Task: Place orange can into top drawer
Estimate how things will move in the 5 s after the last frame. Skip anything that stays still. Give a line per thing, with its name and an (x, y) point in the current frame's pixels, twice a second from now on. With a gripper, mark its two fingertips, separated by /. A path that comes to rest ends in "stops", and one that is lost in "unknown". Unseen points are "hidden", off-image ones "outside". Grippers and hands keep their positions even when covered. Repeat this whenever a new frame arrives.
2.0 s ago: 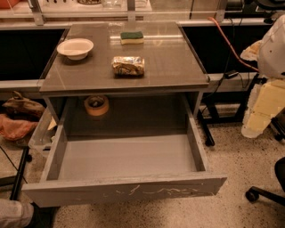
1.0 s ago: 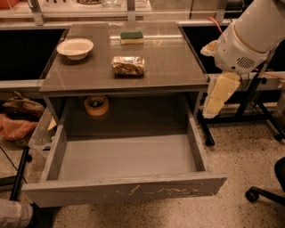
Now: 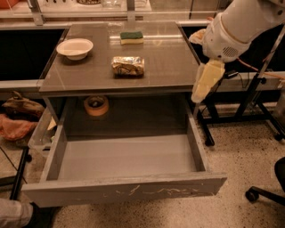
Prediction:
robot gripper: (196, 100)/(190, 39) (180, 84)/(173, 26) (175, 80)/(168, 23) (169, 76)/(163, 21) (161, 70)/(155, 17) (152, 66)/(145, 16) (142, 68)/(134, 21) (138, 73)/(130, 32) (134, 75)/(127, 36) (131, 77)/(124, 39) (130, 80)/(122, 42)

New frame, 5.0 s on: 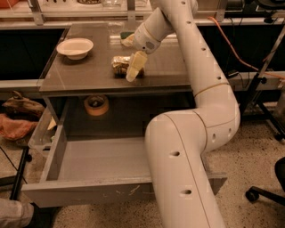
orange can: (128, 66) (128, 66) (128, 66) (128, 66) (128, 66) (128, 66) (128, 66) (128, 66) (128, 66) (125, 66) (114, 65)
robot gripper: (130, 80)/(122, 42) (129, 81)/(122, 44) (129, 81)/(122, 45) (129, 82)/(122, 45) (129, 82)/(122, 46) (129, 82)/(123, 46) (129, 82)/(123, 46) (129, 83)/(123, 46) (128, 83)/(122, 46) (127, 83)/(121, 46) (125, 85)/(118, 48)

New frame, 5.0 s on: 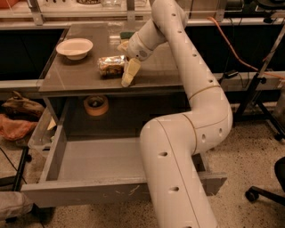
orange can: (114, 65) (112, 66) (110, 66) (108, 65) (107, 59) (107, 59) (106, 59) (113, 49) (121, 36) (120, 31) (121, 38)
robot gripper: (125, 85)/(118, 48) (120, 85)/(114, 51) (116, 85)/(109, 55) (111, 80)/(105, 57) (105, 65)/(102, 53) (105, 66)/(102, 53) (104, 65)/(101, 52) (111, 56)/(108, 42) (119, 44)/(117, 27) (119, 39)/(116, 20) (119, 46)/(117, 27)

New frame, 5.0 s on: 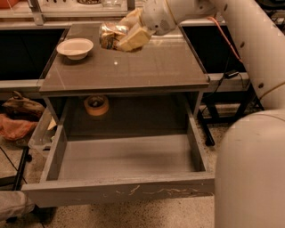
orange can: (121, 38) (126, 47) (124, 60) (123, 72) (125, 89) (125, 111) (124, 114) (127, 126) (126, 130) (126, 134) (126, 136)
robot gripper: (119, 46)/(117, 27) (124, 55)/(123, 36) (121, 68)/(121, 49) (121, 80)/(121, 61) (123, 98)/(123, 79) (122, 119)/(123, 101) (122, 122)/(124, 105) (124, 133)/(127, 118) (124, 137)/(127, 122) (123, 141)/(127, 126) (122, 143)/(127, 128)

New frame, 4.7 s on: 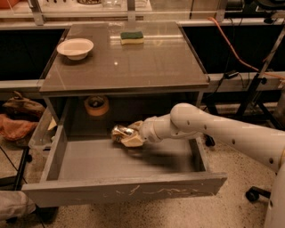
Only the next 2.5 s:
robot gripper: (122, 142)/(126, 128) (122, 144)/(127, 128) (122, 146)/(127, 128) (122, 152)/(132, 123) (124, 156)/(136, 118) (124, 163)/(144, 116)

